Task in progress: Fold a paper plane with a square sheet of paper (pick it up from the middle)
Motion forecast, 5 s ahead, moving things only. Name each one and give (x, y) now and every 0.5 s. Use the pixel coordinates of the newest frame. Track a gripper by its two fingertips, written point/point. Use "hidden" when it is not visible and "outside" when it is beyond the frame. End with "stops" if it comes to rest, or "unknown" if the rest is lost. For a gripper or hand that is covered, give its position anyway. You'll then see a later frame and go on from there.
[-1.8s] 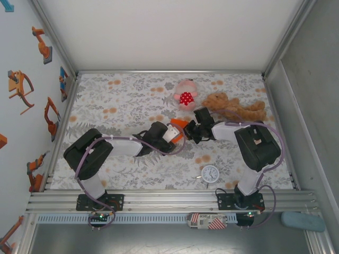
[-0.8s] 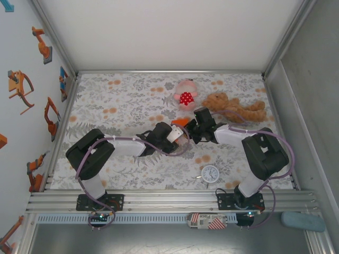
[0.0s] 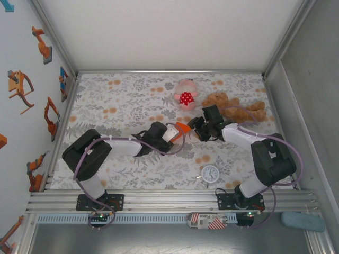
robot's right gripper: (189, 126)/(195, 134) (189, 126)/(196, 132) (184, 130)/(192, 134) (184, 133)/(193, 136) stops

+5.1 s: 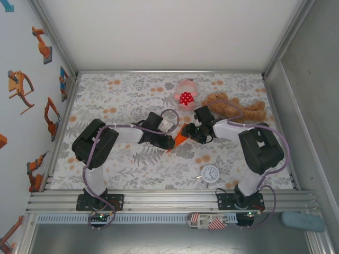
robot's left gripper: (174, 146)/(175, 147) (173, 146)/(174, 146) (174, 146)/(175, 146) (173, 146)/(175, 145) (174, 146)/(175, 145) (173, 146)/(174, 146) (173, 146)/(174, 146) (173, 146)/(174, 145) (173, 145)/(174, 145) (172, 145)/(174, 145) (167, 141)/(171, 141)
robot's right gripper: (183, 135)/(191, 138) (182, 129)/(189, 132) (176, 134)/(179, 135) (175, 132)/(177, 134) (175, 133)/(177, 135) (175, 132)/(178, 133) (176, 136)/(177, 137) stops

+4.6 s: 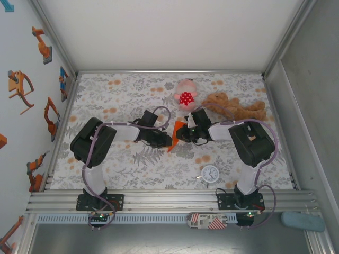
robot's left gripper: (171, 146)/(173, 146) (169, 140)/(171, 140) (175, 142)/(176, 142) (175, 144)/(175, 144) (175, 146)/(175, 146) (174, 147)/(175, 147) (175, 147)/(175, 147) (175, 148)/(175, 148) (175, 148)/(175, 148) (172, 152)/(173, 152) (172, 155)/(173, 155)

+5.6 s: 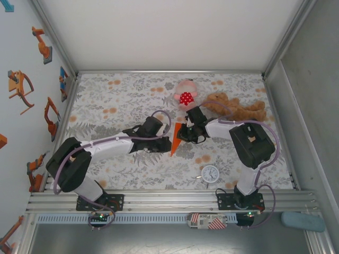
robot's left gripper: (170, 148)/(171, 148) (174, 146)/(175, 146) (174, 147)/(174, 147) (174, 148)/(174, 148) (176, 144)/(177, 144) (178, 138)/(179, 138) (176, 137)/(176, 137) stops
robot's right gripper: (177, 137)/(178, 138) (176, 134)/(177, 135) (184, 128)/(193, 129) (182, 130)/(190, 131) (182, 130)/(190, 130) (182, 130)/(191, 131) (182, 129)/(191, 130) (182, 129)/(183, 129) (179, 132)/(179, 132) (179, 133)/(179, 133) (189, 125)/(189, 125)

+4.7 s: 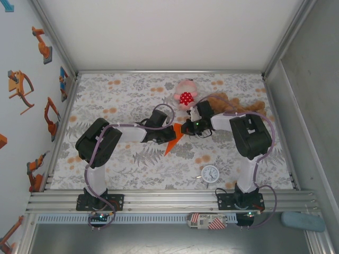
robot's left gripper: (175, 138)/(175, 138) (175, 138)/(175, 138) (175, 138)/(175, 138) (178, 137)/(178, 137) (180, 137)/(180, 137) (180, 137)/(181, 137) (174, 148)/(174, 148) (157, 134)/(164, 133) (126, 130)/(142, 125) (120, 134)/(137, 129) (120, 134)/(137, 129)
robot's right gripper: (181, 132)/(181, 132) (195, 122)/(195, 122) (181, 129)/(182, 129) (181, 131)/(181, 131) (181, 131)/(181, 131) (181, 131)/(181, 131) (180, 130)/(180, 130) (181, 127)/(185, 128) (172, 130)/(183, 132) (172, 133)/(181, 135) (177, 134)/(183, 136)

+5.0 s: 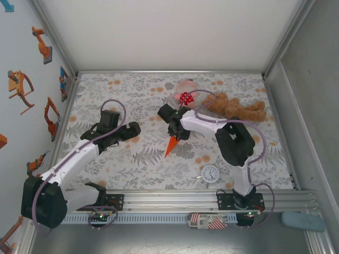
orange folded paper: (174, 138) (174, 138) (168, 137) (162, 136) (158, 136) (162, 138) (164, 138) (165, 138) (166, 137) stops
robot's left gripper: (120, 134)/(137, 129) (120, 135)/(137, 129) (119, 136)/(136, 130) (115, 139)/(131, 131) (123, 140)/(137, 131) (140, 144)/(150, 138) (152, 138)/(160, 134) (158, 135)/(161, 134) (158, 134)/(159, 133) (156, 133)/(156, 133) (154, 136)/(154, 136)
robot's right gripper: (177, 134)/(183, 136) (177, 135)/(181, 136) (181, 134)/(181, 134) (164, 124)/(164, 124) (163, 132)/(163, 132) (168, 134)/(168, 134) (170, 134)/(170, 134) (170, 135)/(170, 135) (173, 133)/(173, 133) stops

